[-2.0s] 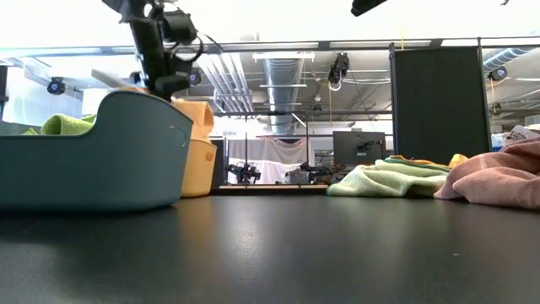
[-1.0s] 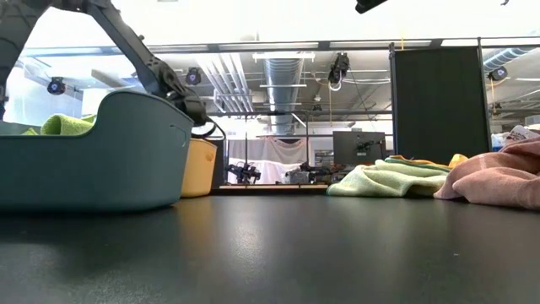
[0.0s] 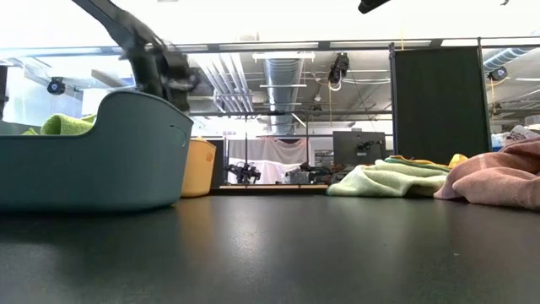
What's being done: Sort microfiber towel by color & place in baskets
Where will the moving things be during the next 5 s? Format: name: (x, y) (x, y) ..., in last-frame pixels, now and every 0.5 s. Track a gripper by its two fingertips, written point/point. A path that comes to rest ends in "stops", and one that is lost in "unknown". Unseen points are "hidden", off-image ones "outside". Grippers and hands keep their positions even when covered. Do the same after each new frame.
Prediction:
left gripper: (172, 142)/(161, 140) (186, 138)/(179, 136) (170, 169)/(165, 167) (186, 139)/(181, 138) (155, 143)/(150, 141) (155, 165)/(150, 163) (147, 123)/(142, 122) (151, 133)/(146, 131) (156, 142)/(151, 141) (160, 152)/(155, 150) (164, 105)/(159, 105)
right gripper: (363, 13)/(359, 8) (361, 13)/(358, 9) (365, 20)/(361, 16) (368, 25)/(364, 21) (364, 34)/(359, 30) (362, 35)/(358, 30) (364, 39)/(359, 34) (361, 42)/(357, 37) (359, 45)/(354, 40) (357, 48)/(351, 43) (359, 107)/(378, 104)

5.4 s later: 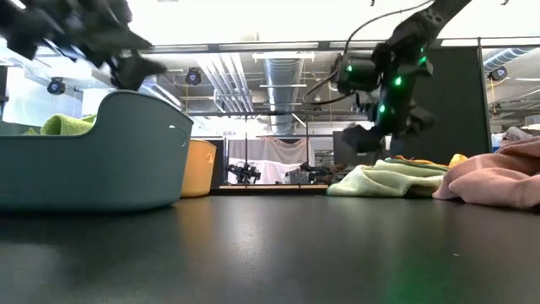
pale green towel: (388, 180) (376, 181) (325, 184) (317, 183) (316, 182) (315, 181) (290, 148) (227, 65) (167, 58) (107, 101) (60, 136)
yellow towel: (430, 173) (419, 175) (366, 177) (346, 176) (344, 177) (343, 178) (334, 179) (313, 181) (305, 182) stops
left gripper: (167, 68)/(162, 69) (120, 42)/(113, 44) (145, 47)/(138, 44) (227, 60)/(222, 43) (259, 99)/(254, 87) (291, 138)/(286, 132) (310, 161)/(305, 159) outside outside outside (79, 141)/(91, 136)
right gripper: (361, 155)/(400, 152) (355, 177)/(375, 175) (293, 149)/(310, 161) (305, 92)/(313, 107) (336, 99)/(339, 105) (367, 105)/(364, 103) (388, 108)/(382, 102) (393, 106)/(388, 102) (395, 107)/(389, 103) (395, 110)/(389, 105) (395, 111)/(388, 106)

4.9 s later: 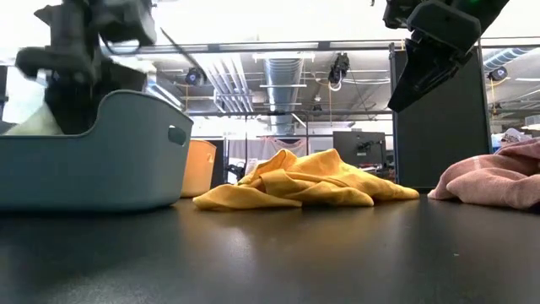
pale green towel: (59, 136) (66, 137) (72, 138) (69, 138) (59, 137) hidden hidden (63, 146) (63, 147) (63, 148) (63, 143)
left gripper: (76, 144)/(88, 139) (93, 132)/(103, 128) (110, 121)/(118, 118) (108, 120)/(115, 117) (74, 146)/(83, 144) (59, 175)/(69, 173) (70, 165)/(79, 163) (46, 113)/(55, 113) (43, 144)/(51, 142) (39, 174)/(48, 171) (103, 89)/(107, 85)
right gripper: (395, 111)/(388, 106) (395, 111)/(388, 106) (395, 111)/(388, 106) (395, 112)/(388, 107) (396, 112)/(389, 107) (395, 112)/(388, 107) (394, 111)/(387, 106) (394, 112)/(387, 108) (399, 119)/(392, 115) (403, 126)/(397, 122) (395, 94)/(391, 89)

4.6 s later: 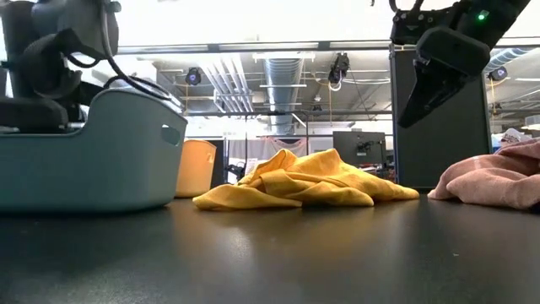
pale green towel: (63, 149) (63, 142) (63, 142) (66, 130) (67, 130) (66, 138) (66, 141) (67, 142) (74, 142) (83, 141) (83, 141)
teal plastic basket: (92, 158) (92, 158) (92, 158) (93, 141) (93, 141) (93, 152) (93, 157) (94, 159) (99, 160) (106, 160) (106, 160)
left gripper: (38, 180)/(47, 177) (119, 66)/(121, 62) (262, 51)/(261, 33) (288, 148)/(279, 140) (292, 159)/(287, 153) (282, 112)/(288, 105) (247, 103)/(252, 95) (195, 118)/(193, 112) (191, 120)/(190, 115) (249, 142)/(249, 135) (274, 190)/(266, 187)
right gripper: (404, 127)/(398, 123) (393, 85)/(389, 80) (391, 75)/(386, 70) (391, 76)/(386, 71) (393, 78)/(387, 74) (394, 81)/(389, 77) (393, 81)/(388, 76) (391, 80)/(385, 74) (389, 79)/(383, 73) (390, 80)/(385, 74) (392, 82)/(387, 76)

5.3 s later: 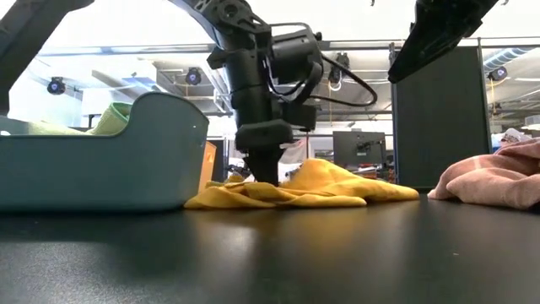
yellow towel: (303, 189) (235, 105) (193, 86) (163, 89) (133, 91) hidden hidden hidden hidden hidden hidden
salmon pink towel: (499, 177) (499, 177) (499, 177) (499, 177) (499, 177) (499, 177) (499, 177) (499, 177) (499, 177) (498, 179) (485, 183)
left gripper: (272, 193)/(266, 191) (212, 74)/(207, 72) (180, 52)/(178, 50) (157, 57)/(158, 54) (135, 61)/(139, 57) (135, 97)/(135, 94) (139, 142)/(134, 139) (146, 165)/(141, 163) (139, 148)/(134, 145) (167, 95)/(167, 86) (176, 71)/(177, 60)
right gripper: (393, 83)/(388, 77) (393, 83)/(387, 76) (392, 83)/(386, 76) (392, 84)/(386, 77) (392, 85)/(386, 77) (392, 89)/(385, 80) (391, 95)/(385, 84) (398, 102)/(392, 92) (433, 139)/(427, 131) (498, 173)/(487, 167) (495, 188)/(483, 184)

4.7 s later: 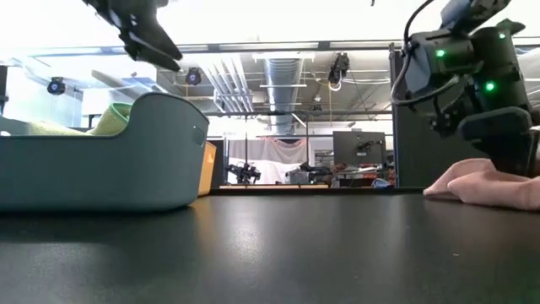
salmon pink towel: (497, 181) (477, 184) (387, 183) (333, 182) (333, 182) (334, 181) (303, 150) (230, 99) (182, 90) (181, 120) (189, 150)
left gripper: (179, 70)/(181, 57) (175, 71)/(174, 62) (202, 60)/(198, 45) (248, 77)/(242, 65) (303, 152)/(307, 145) (325, 187)/(331, 182) (308, 144)/(313, 138) (245, 81)/(248, 76) (198, 77)/(201, 73) (184, 110)/(187, 105) (161, 139)/(167, 134)
right gripper: (519, 189)/(505, 183) (479, 187)/(469, 184) (356, 158)/(347, 151) (322, 115)/(314, 108) (366, 69)/(359, 65) (368, 57)/(362, 53) (370, 62)/(364, 57) (376, 76)/(370, 72) (371, 83)/(365, 78) (362, 80)/(356, 75) (358, 82)/(352, 78)

